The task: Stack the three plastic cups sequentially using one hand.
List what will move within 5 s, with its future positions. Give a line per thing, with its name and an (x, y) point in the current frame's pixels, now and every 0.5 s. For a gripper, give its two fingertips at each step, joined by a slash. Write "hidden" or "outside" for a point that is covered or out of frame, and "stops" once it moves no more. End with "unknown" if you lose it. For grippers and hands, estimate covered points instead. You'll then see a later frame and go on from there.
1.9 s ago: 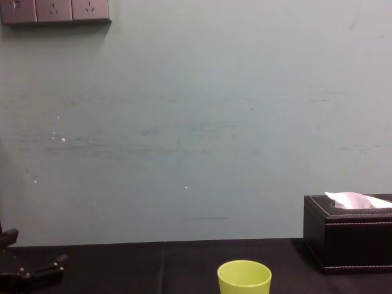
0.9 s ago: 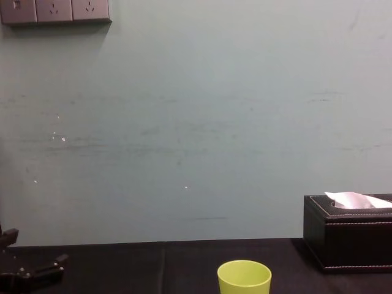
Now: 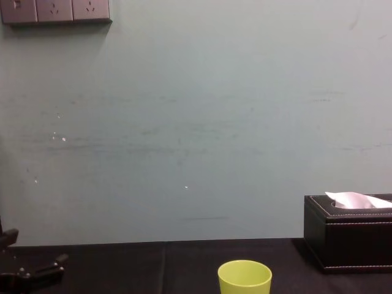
purple plastic cup: hidden hidden hidden (364, 289) (347, 241) (304, 207) (279, 213) (262, 222) (255, 232) (250, 238) (248, 243)
right gripper: outside outside outside outside (337, 236)/(354, 215) (290, 198)/(312, 180) (263, 204)/(286, 187) (246, 215)/(269, 198) (239, 224)/(262, 207) (234, 230)/(257, 212) (233, 235)/(255, 217)

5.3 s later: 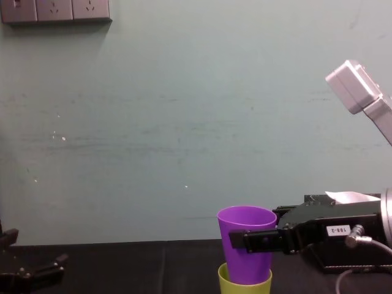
purple plastic cup: (247, 247) (247, 247) (245, 288) stops
right gripper: (232, 239)/(254, 221) (232, 239)/(254, 222) (229, 242)/(260, 217) (256, 247)/(286, 223) (305, 256)/(334, 235) (345, 264)/(372, 244) outside outside outside outside outside

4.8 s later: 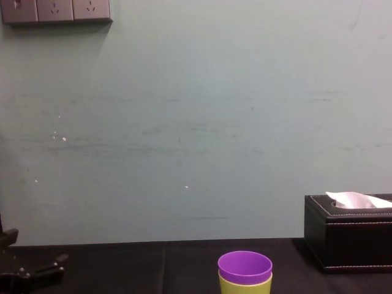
blue plastic cup: hidden hidden hidden hidden hidden hidden hidden hidden (246, 293) (255, 257) (256, 212)
right gripper: outside outside outside outside outside outside outside outside (242, 293)/(250, 293) (251, 259)/(260, 229) (249, 210)/(262, 188)

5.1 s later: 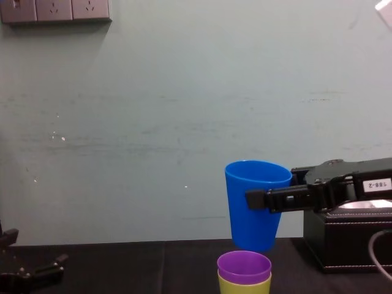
blue plastic cup: (256, 203) (254, 214) (252, 220) (252, 223) (249, 225) (247, 231) (246, 241) (247, 248) (246, 264) (244, 281) (244, 281)
right gripper: (249, 200)/(262, 179) (246, 209)/(260, 190) (244, 215)/(258, 196) (243, 219)/(257, 200) (241, 220)/(255, 201) (239, 228)/(252, 208) (237, 239)/(251, 218) (239, 247)/(252, 225) (238, 247)/(258, 224) (245, 243)/(272, 220) (280, 237)/(309, 214)

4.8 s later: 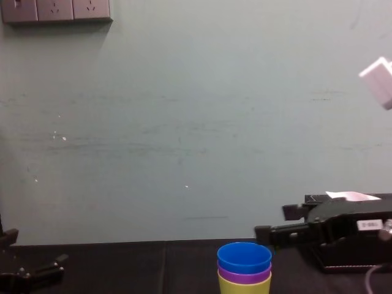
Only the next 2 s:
right gripper: (257, 235)/(285, 213) (314, 239)/(345, 217) (331, 258)/(363, 236) (341, 269)/(374, 247) (341, 268)/(373, 246)

